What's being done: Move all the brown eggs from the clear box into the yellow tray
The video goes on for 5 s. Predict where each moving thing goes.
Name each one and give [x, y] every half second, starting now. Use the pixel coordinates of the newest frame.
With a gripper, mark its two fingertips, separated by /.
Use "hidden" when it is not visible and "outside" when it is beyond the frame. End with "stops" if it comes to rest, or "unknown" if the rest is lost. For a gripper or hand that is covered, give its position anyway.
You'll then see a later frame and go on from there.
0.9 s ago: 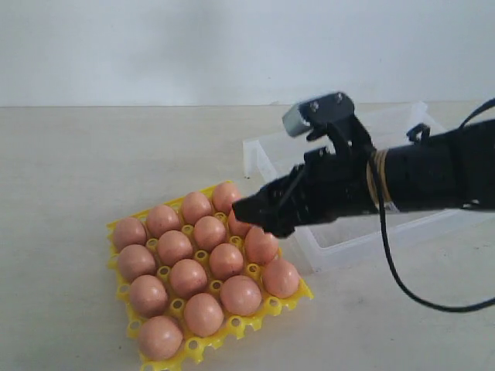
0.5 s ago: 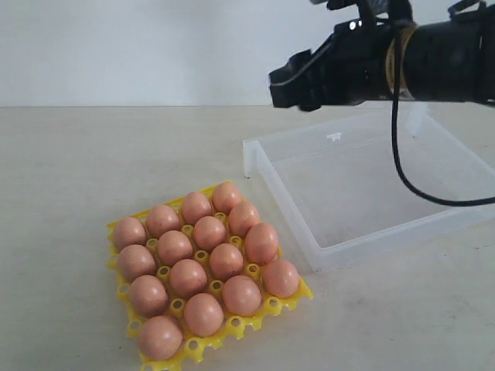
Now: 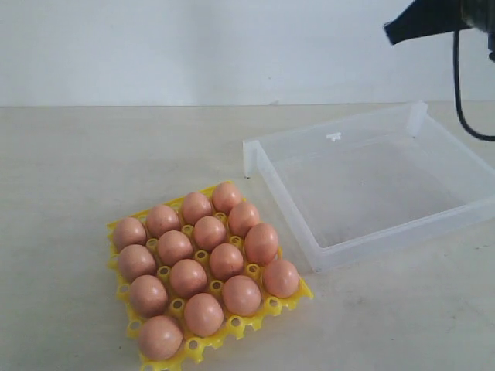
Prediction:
robot's right gripper: outside outside outside outside outside outside [442, 240]/[442, 240] outside [487, 233]/[487, 233] [472, 300]/[472, 300] [491, 266]/[491, 266]

